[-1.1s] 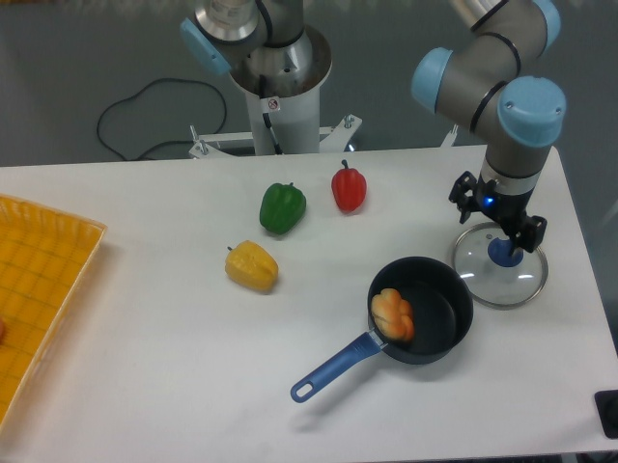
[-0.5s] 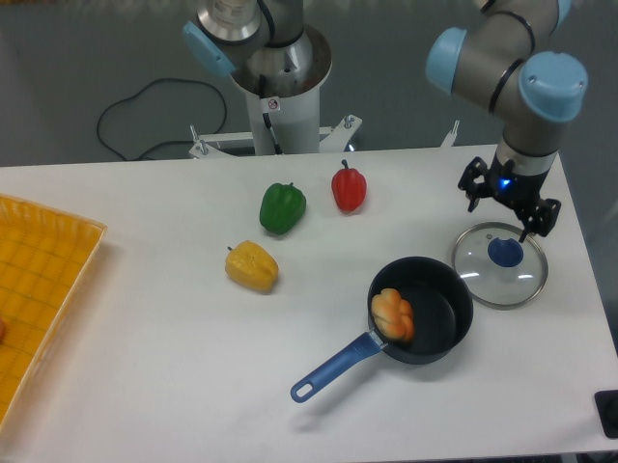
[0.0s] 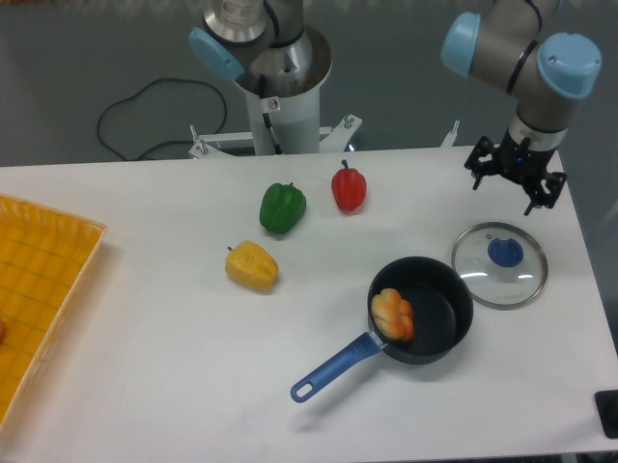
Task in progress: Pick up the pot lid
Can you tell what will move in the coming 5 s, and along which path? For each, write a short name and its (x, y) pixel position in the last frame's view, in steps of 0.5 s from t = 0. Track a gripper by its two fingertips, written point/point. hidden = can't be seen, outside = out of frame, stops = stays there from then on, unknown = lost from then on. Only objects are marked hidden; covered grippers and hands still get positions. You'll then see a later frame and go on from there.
gripper: (521, 211)/(474, 188) (520, 208)/(472, 189) (527, 230)/(477, 216) (541, 244)/(490, 229) (539, 253)/(489, 238) (534, 259)/(485, 245) (526, 259)/(478, 245) (523, 264)/(477, 251) (519, 264)/(482, 252) (515, 263)/(485, 254) (511, 263)/(486, 255)

